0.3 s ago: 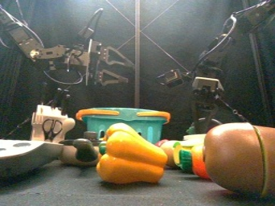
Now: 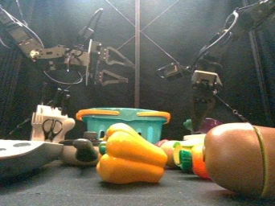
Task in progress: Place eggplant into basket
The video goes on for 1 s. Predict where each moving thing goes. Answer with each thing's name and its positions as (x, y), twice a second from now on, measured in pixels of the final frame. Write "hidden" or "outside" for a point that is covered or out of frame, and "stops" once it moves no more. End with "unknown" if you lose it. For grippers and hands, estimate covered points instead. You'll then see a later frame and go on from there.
purple toy eggplant: (205, 128) (160, 92) (138, 108)
robot's right gripper: (199, 122) (162, 87) (140, 98)

